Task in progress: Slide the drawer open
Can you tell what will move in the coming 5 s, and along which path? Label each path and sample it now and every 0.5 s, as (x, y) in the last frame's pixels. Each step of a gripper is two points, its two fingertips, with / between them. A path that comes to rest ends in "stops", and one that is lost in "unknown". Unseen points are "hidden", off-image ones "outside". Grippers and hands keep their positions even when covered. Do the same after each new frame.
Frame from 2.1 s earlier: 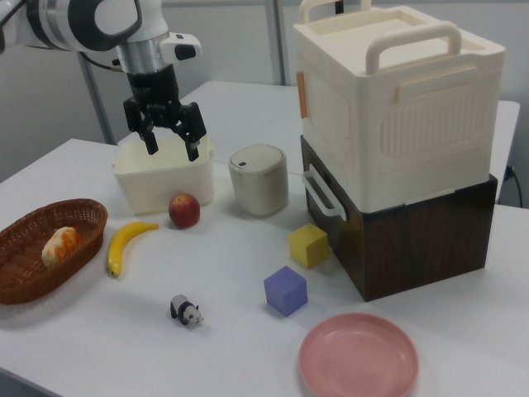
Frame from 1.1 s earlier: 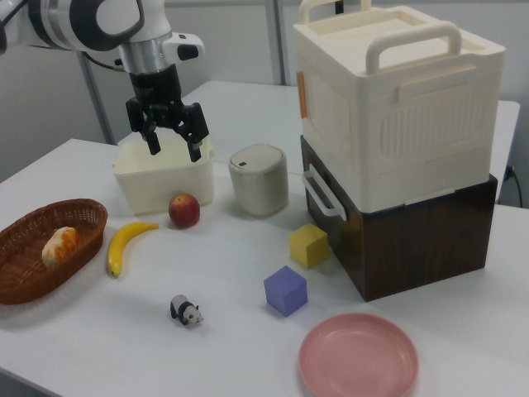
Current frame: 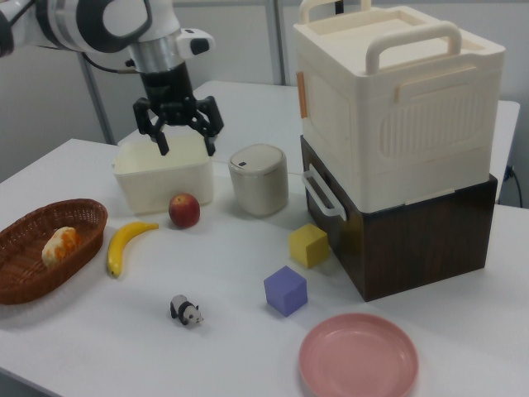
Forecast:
gripper: (210, 154)/(167, 154) (262, 156)/(218, 169) (290, 171)/(250, 187) (300, 173)/(261, 190) (307, 174)/(269, 191) (312, 177)/(274, 194) (316, 180)/(279, 198) (317, 186)/(280, 203) (318, 186)/(281, 203) (318, 186)/(282, 203) (314, 191)/(290, 202)

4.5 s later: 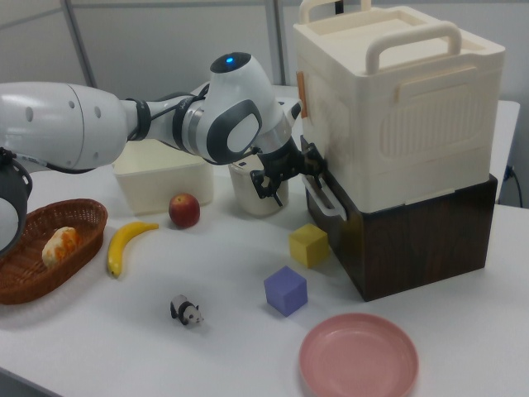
gripper: (318, 186)/(282, 203) (314, 191)/(291, 202) (316, 188)/(294, 199) (317, 189)/(299, 198) (318, 188)/(300, 196) (319, 187)/(303, 195) stops

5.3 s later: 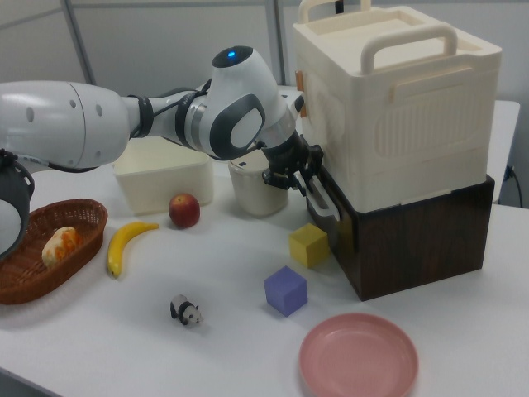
wooden drawer with white handle: (365, 190) (362, 191) (357, 193) (348, 195) (337, 198) (325, 201) (316, 203) (312, 204) stops
gripper: (309, 190)/(305, 193) (306, 191)/(301, 194) (302, 191)/(297, 194) (292, 193)/(287, 195) (280, 195)/(275, 198) (267, 199)/(262, 201) (255, 203)/(250, 205) (253, 204)/(248, 206) (249, 201)/(241, 205) (250, 196)/(232, 205) (230, 185)/(191, 194)

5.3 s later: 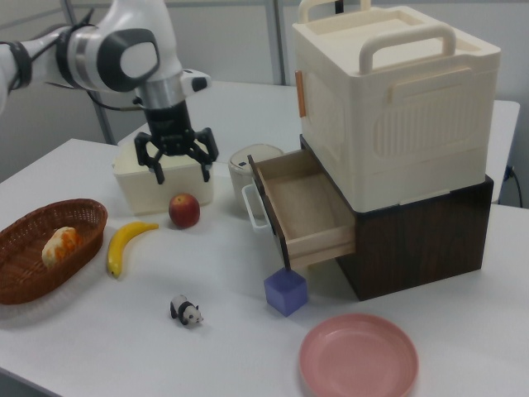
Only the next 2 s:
gripper: (208, 181)/(166, 184) (178, 184)/(144, 178) (188, 168)/(156, 159) stops

